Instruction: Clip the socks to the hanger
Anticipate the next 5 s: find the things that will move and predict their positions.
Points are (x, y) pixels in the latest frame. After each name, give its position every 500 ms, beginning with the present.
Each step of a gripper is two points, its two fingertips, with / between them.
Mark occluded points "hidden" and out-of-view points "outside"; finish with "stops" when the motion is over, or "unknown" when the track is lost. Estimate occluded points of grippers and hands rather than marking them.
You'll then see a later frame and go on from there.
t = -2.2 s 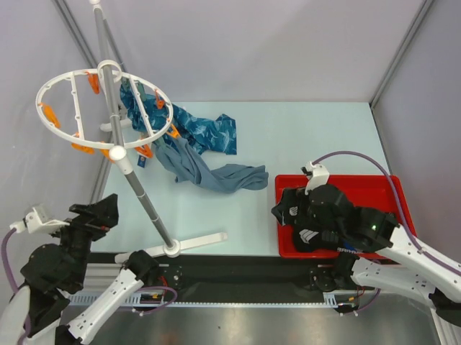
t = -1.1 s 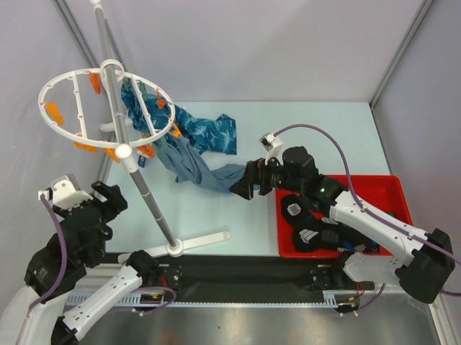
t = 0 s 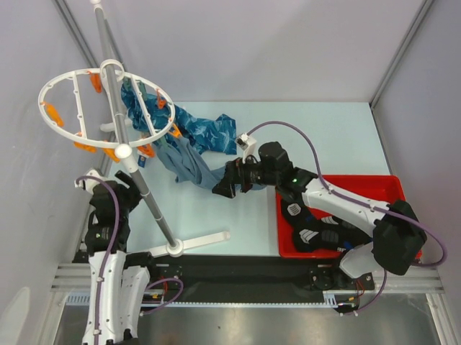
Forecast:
teal patterned cloth: (179, 124) (176, 122) (173, 119) (170, 123) (168, 129) stops
grey-blue cloth: (208, 168) (211, 163) (214, 158) (217, 149) (217, 147) (214, 153) stops
robot's left gripper: (123, 200)/(139, 183) (131, 204)/(146, 186) (138, 203)/(153, 186) (137, 204)/(152, 186) (141, 200)/(155, 183) (147, 194)/(159, 180) (147, 192)/(157, 182) (145, 178)/(154, 172) (148, 176)/(156, 172) (150, 169)/(159, 169) (149, 161)/(155, 162)
robot's right gripper: (213, 191)/(226, 181) (201, 196)/(219, 186) (221, 163)/(221, 163) (221, 125)/(222, 125) (222, 132)/(233, 129) (222, 128)/(240, 123) (196, 160)/(202, 149) (180, 153)/(183, 141) (172, 156)/(174, 142) (169, 154)/(171, 140) (168, 153)/(169, 140)

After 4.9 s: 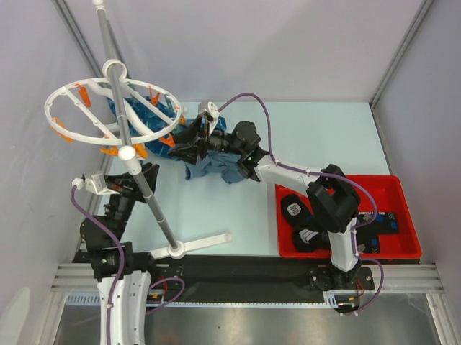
white round clip hanger: (113, 111) (113, 111) (113, 111) (112, 111) (110, 110) (108, 109) (110, 108) (112, 107) (108, 107) stops
teal patterned cloth: (166, 128) (166, 128) (166, 128) (167, 128) (170, 127) (173, 124) stops
robot's left gripper: (149, 163)/(156, 164) (149, 155)/(155, 156) (149, 151)/(158, 152) (151, 146)/(161, 147) (149, 141)/(160, 142) (146, 142)/(157, 141) (144, 140)/(157, 137) (148, 135)/(160, 133) (151, 134)/(157, 133) stops
robot's right gripper: (168, 153)/(169, 140) (167, 152)/(169, 141) (167, 150)/(168, 143) (164, 151)/(165, 148) (157, 155)/(158, 152) (158, 153)/(159, 150) (158, 151)/(160, 148) (159, 147)/(162, 143) (158, 149)/(161, 146) (158, 149)/(161, 146) (164, 154)/(170, 144)

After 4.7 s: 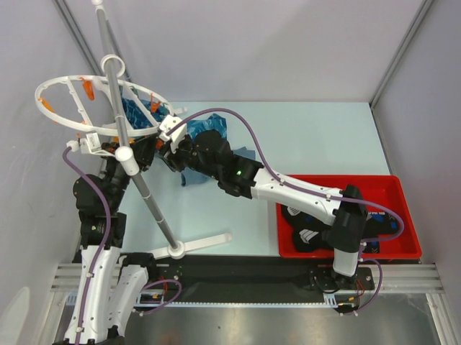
robot's left gripper: (151, 134)/(155, 134) (152, 135)/(156, 134) (153, 135)/(157, 134) (154, 136)/(157, 135) (154, 136)/(157, 135) (148, 142)/(158, 139) (142, 147)/(155, 141) (148, 142)/(156, 137) stops
robot's right gripper: (156, 152)/(163, 143) (165, 157)/(170, 147) (163, 159)/(167, 146) (163, 154)/(165, 146) (157, 149)/(159, 145) (151, 151)/(152, 148) (152, 150)/(153, 147) (154, 147)/(156, 144) (155, 146)/(157, 143) (155, 147)/(157, 144) (153, 153)/(161, 139)

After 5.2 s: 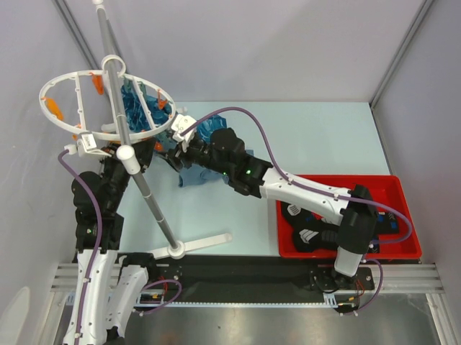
robot's left gripper: (149, 140)/(153, 137) (148, 140)/(152, 138) (150, 143)/(153, 139) (152, 143)/(154, 139) (149, 146)/(153, 140) (137, 152)/(146, 146) (131, 145)/(139, 140) (144, 138)/(149, 133) stops
robot's right gripper: (158, 152)/(167, 136) (173, 146)/(182, 129) (162, 160)/(168, 140) (157, 157)/(161, 145) (157, 149)/(158, 148) (157, 146)/(157, 144) (157, 146)/(158, 145) (157, 146)/(158, 144) (157, 146)/(158, 144) (157, 145)/(158, 143) (157, 156)/(170, 132)

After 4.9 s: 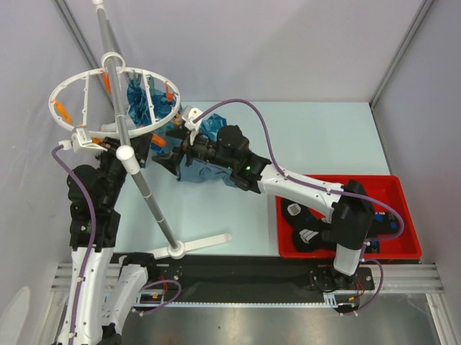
black sports sock: (349, 225) (349, 225) (349, 225) (349, 225) (349, 225) (349, 224) (342, 219) (321, 213) (326, 209) stops
robot's right gripper: (154, 156)/(167, 132) (200, 120)/(221, 102) (283, 135)/(307, 137) (303, 184)/(319, 189) (308, 206)/(321, 211) (337, 204)/(354, 219) (334, 209)/(334, 209) (305, 217)/(305, 217) (326, 193)/(339, 202) (347, 193)/(356, 204) (347, 200)/(352, 206)

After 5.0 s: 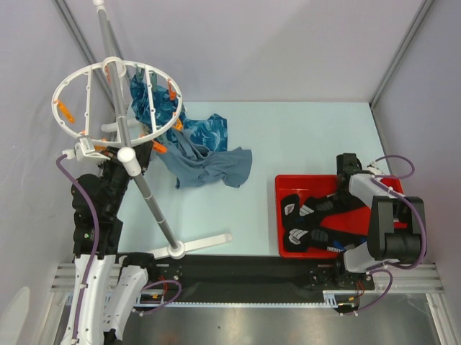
black sports sock: (328, 207) (326, 194) (323, 178) (291, 147) (295, 147) (242, 182) (212, 200) (203, 195) (198, 190) (196, 189) (193, 187)
black sports sock: (318, 232) (322, 223) (326, 212) (325, 205) (330, 205) stops
robot's right gripper: (347, 200)/(352, 205) (350, 196)/(350, 196) (348, 169)/(348, 169) (301, 126)/(301, 126) (298, 125)/(298, 125) (247, 168)/(247, 168) (204, 184)/(204, 184) (187, 173)/(187, 173) (186, 174)/(186, 174) (183, 178)/(183, 178) (181, 174)/(181, 174)

